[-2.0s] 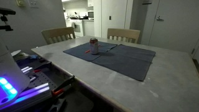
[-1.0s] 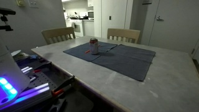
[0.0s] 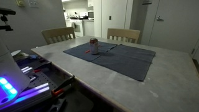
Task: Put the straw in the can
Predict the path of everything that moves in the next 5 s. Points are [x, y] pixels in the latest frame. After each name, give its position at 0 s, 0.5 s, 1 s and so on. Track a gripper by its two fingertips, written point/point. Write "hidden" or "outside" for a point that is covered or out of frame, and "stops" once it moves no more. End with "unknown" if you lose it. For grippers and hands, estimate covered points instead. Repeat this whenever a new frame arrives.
gripper: outside outside outside outside outside [70, 7]/[55, 8] [76, 14]/[63, 16] [77, 14]/[65, 16] [79, 16]/[67, 17] [80, 21]/[69, 22] [81, 30]/[70, 29]

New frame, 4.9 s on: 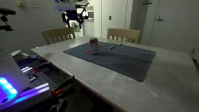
gripper: [80, 28]/[70, 28] [82, 34]/[72, 33] [88, 37]/[79, 37] [93, 41]/[84, 41] [94, 41]/[85, 41] [97, 38]/[88, 38] [97, 44]/[89, 44] [97, 46]/[90, 46] [100, 46]/[93, 45] [100, 47]/[95, 46] [100, 47]/[95, 46]

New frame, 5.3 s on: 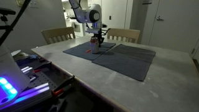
orange straw: [94, 48] [95, 47] [96, 47] [98, 45] [98, 35] [97, 25] [97, 21] [97, 21] [101, 18] [100, 16] [98, 16]
gripper: [100, 47]/[97, 46] [100, 47]/[100, 47] [104, 48]/[103, 48] [103, 43]/[102, 43] [102, 32]/[102, 32] [101, 20]/[101, 20] [101, 18]/[100, 18] [102, 17]/[101, 18] [106, 14]/[106, 14] [105, 9]/[105, 10] [103, 9]/[103, 9]

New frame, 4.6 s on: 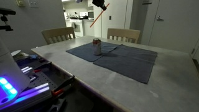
orange straw: [100, 15] [98, 16] [96, 18] [95, 20] [100, 22] [102, 21] [105, 21] [107, 21] [108, 22] [107, 25] [110, 23]
gripper: [105, 9]/[104, 10] [103, 9]/[102, 9] [101, 11]/[100, 11] [99, 13]/[99, 13] [104, 15]/[104, 16] [105, 15]/[104, 15] [108, 13]/[108, 13] [111, 14]/[110, 14] [111, 15]/[111, 15] [111, 19]/[111, 19] [113, 16]/[113, 16]

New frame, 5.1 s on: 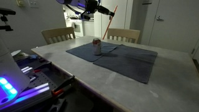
orange straw: [110, 22] [108, 23] [107, 24] [105, 24] [106, 24] [106, 24] [106, 24] [106, 26] [104, 31] [102, 35] [102, 35]
gripper: [113, 15]/[113, 15] [113, 15]/[113, 16] [111, 16]/[111, 16] [109, 18]/[109, 18] [109, 18]/[109, 18] [110, 18]/[110, 18] [110, 18]/[110, 18] [110, 19]/[110, 20] [109, 24]/[109, 24] [107, 28]/[107, 28] [107, 27]/[107, 27]

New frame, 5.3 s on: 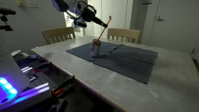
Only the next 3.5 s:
orange straw: [102, 34] [98, 35] [95, 35] [92, 40] stops
gripper: [106, 27]/[107, 27] [102, 27]/[103, 28] [99, 28]/[99, 28] [97, 27]/[99, 28] [95, 25]/[98, 26] [94, 18]/[97, 20] [92, 12]/[92, 14] [86, 18]/[84, 19]

